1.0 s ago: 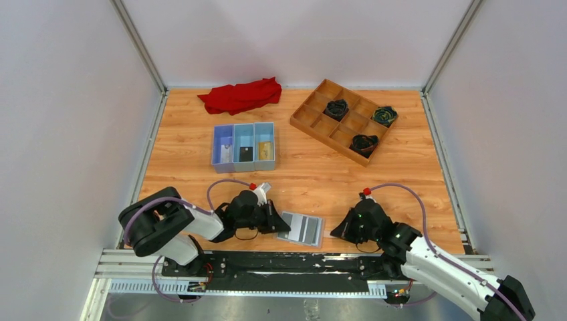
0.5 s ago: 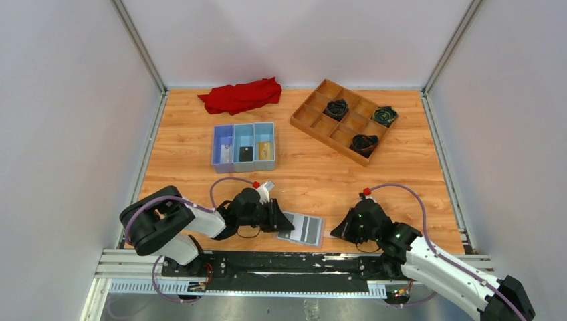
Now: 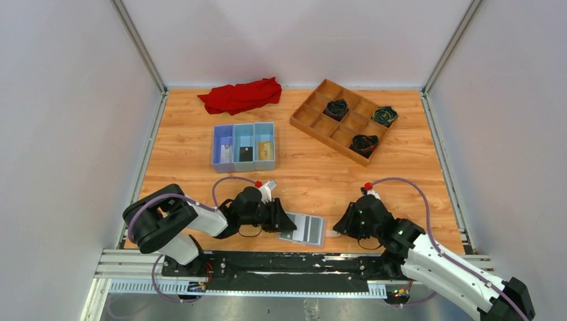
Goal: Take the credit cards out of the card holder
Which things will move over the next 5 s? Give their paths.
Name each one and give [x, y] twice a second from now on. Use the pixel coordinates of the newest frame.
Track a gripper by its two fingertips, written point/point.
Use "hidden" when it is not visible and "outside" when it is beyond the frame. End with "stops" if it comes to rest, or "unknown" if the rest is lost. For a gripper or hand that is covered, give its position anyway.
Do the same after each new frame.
grey credit card: [297, 227] [297, 227] [297, 227] [297, 227] [297, 227] [290, 220] [264, 184] hidden hidden hidden hidden
robot's left gripper: [292, 228]/[296, 227] [292, 228]/[296, 227] [293, 228]/[297, 227] [292, 228]/[296, 227] [294, 228]/[295, 228] [286, 223]/[286, 223] [268, 178]/[268, 178] [227, 155]/[227, 155] [214, 143]/[214, 143] [221, 146]/[221, 146] [225, 151]/[225, 151]
robot's right gripper: [334, 227]/[339, 228] [315, 221]/[320, 222] [307, 229]/[313, 229] [303, 230]/[308, 231] [302, 230]/[307, 231] [305, 230]/[311, 231] [315, 224]/[321, 224] [326, 213]/[336, 213] [338, 196]/[350, 198] [338, 190]/[350, 193] [340, 191]/[352, 194]

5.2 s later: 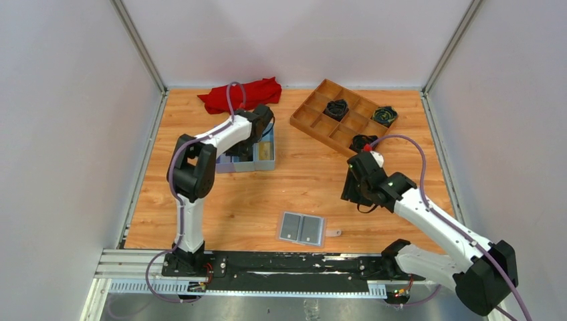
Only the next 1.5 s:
robot's left gripper: [222, 152]/[226, 153] [233, 140]/[239, 141] [262, 187]/[268, 189] [272, 207]/[281, 208]
robot's right gripper: [343, 195]/[354, 198] [342, 198]/[352, 200] [331, 214]/[341, 215] [329, 223]/[351, 225]

